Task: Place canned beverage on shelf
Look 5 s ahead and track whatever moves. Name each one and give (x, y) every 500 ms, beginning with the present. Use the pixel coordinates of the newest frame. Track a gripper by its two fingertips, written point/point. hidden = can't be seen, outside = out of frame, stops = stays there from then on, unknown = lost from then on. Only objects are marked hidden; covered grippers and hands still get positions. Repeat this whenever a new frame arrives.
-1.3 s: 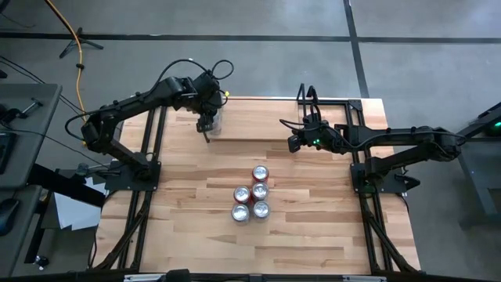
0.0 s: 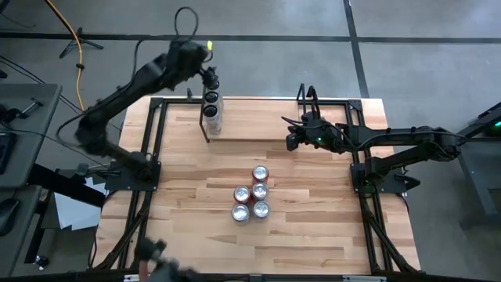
robot's left gripper: (198, 54)/(212, 66) (215, 63)/(216, 64) (214, 75)/(214, 75) (213, 79)/(213, 79) (214, 80)/(214, 80) (210, 68)/(210, 68) (207, 72)/(207, 72) (191, 92)/(191, 92) (191, 93)/(191, 93) stops
robot's right gripper: (288, 128)/(288, 128) (288, 128)/(288, 128) (288, 128)/(288, 128) (288, 128)/(288, 128) (288, 128)/(288, 128) (287, 127)/(287, 127) (273, 123)/(277, 118) (260, 138)/(268, 121) (249, 162)/(263, 157) (253, 171)/(271, 169) (252, 172)/(270, 170)

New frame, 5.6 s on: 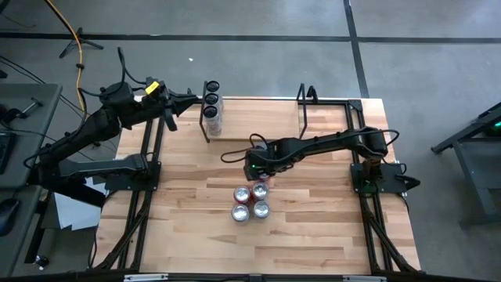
red soda can: (260, 175) (265, 158) (268, 143) (269, 142) hidden (275, 126) stops
robot's left gripper: (197, 97)/(197, 97) (198, 94)/(198, 94) (220, 100)/(222, 105) (235, 110)/(237, 124) (213, 99)/(213, 114) (206, 95)/(207, 110) (208, 96)/(209, 111) stops
robot's right gripper: (254, 174)/(269, 170) (259, 156)/(270, 149) (266, 145)/(274, 135) (270, 144)/(270, 129) (267, 140)/(267, 126) (268, 128)/(275, 118) (271, 128)/(280, 120) (269, 126)/(282, 116) (267, 112)/(281, 101) (268, 126)/(285, 116) (267, 124)/(287, 123)

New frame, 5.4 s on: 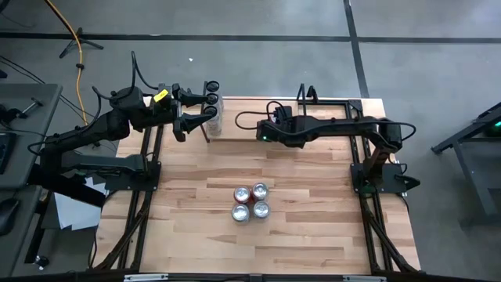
red soda can: (276, 122) (269, 123) (261, 125) (253, 126) (254, 123) stops
robot's right gripper: (266, 122)/(286, 121) (267, 124)/(285, 122) (264, 122)/(275, 119) (252, 128)/(257, 117) (253, 125)/(259, 113) (253, 125)/(259, 113) (255, 125)/(262, 112) (261, 127)/(268, 110) (270, 135)/(279, 118) (259, 139)/(276, 130) (249, 132)/(268, 127)

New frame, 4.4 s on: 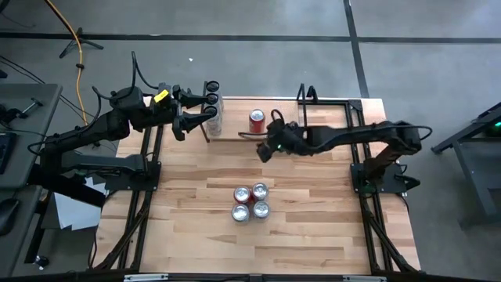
red soda can: (257, 122) (257, 121) (257, 120) (257, 119) (256, 120) (246, 121) (242, 120) stops
robot's left gripper: (209, 100)/(210, 113) (209, 100)/(210, 113) (209, 100)/(210, 114) (209, 100)/(210, 114) (209, 100)/(210, 114) (201, 108)/(201, 121) stops
robot's right gripper: (258, 143)/(273, 132) (251, 132)/(270, 127) (250, 123)/(269, 120) (250, 119)/(268, 117) (252, 121)/(264, 118) (243, 122)/(252, 114) (240, 119)/(245, 109) (238, 124)/(243, 112) (239, 123)/(244, 110) (240, 127)/(245, 111) (253, 118)/(260, 103)

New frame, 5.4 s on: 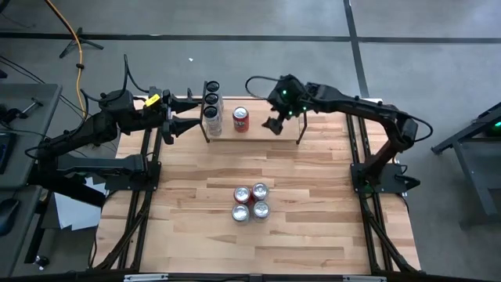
red soda can: (241, 119) (241, 119) (241, 118) (240, 115) (240, 114) (240, 114) (240, 115) (238, 110) (234, 109) stops
robot's right gripper: (262, 126)/(269, 113) (240, 135)/(256, 123) (232, 131)/(249, 125) (228, 123)/(246, 117) (230, 113)/(247, 109) (236, 116)/(248, 110) (235, 118)/(244, 109) (232, 113)/(240, 103) (229, 112)/(236, 103) stops

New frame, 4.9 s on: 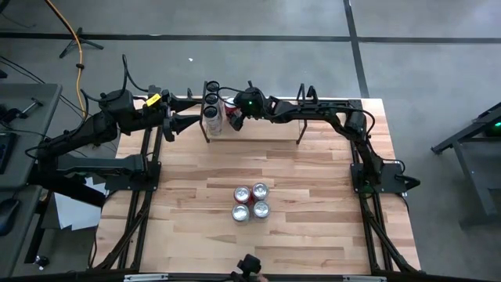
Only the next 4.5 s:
robot's right gripper: (227, 115)/(235, 102) (225, 115)/(234, 102) (228, 105)/(236, 89) (249, 119)/(251, 105) (253, 114)/(260, 104) (252, 112)/(258, 104) (247, 111)/(247, 111) (241, 108)/(241, 108) (239, 105)/(239, 105) (236, 106)/(236, 106)

